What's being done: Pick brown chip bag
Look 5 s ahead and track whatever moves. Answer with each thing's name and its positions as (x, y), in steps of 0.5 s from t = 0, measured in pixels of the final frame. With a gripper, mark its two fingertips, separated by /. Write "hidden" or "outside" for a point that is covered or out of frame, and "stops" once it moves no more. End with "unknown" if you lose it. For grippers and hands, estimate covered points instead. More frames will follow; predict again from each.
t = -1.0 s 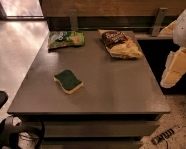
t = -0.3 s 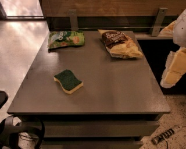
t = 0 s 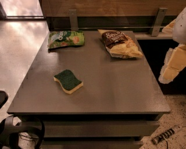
brown chip bag: (120, 45) (120, 45) (120, 45) (120, 45) (120, 45) (120, 45) (121, 44) (121, 43) (120, 42) (120, 42) (120, 38)
robot gripper with yellow fingers: (163, 81)/(163, 31) (149, 64)/(162, 23) (135, 51)/(159, 20) (119, 44)/(144, 19) (112, 43)/(137, 21) (107, 44)/(130, 25) (103, 46)/(125, 30) (103, 48)/(122, 34) (108, 47)/(119, 38) (111, 45)/(118, 39) (114, 41)/(118, 36)

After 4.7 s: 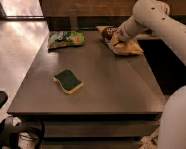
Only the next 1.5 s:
brown chip bag: (120, 41) (120, 37) (120, 33) (120, 30)
robot gripper with yellow fingers: (112, 44)/(117, 40) (114, 39)/(119, 35) (116, 34)/(121, 30) (117, 30)/(122, 26)

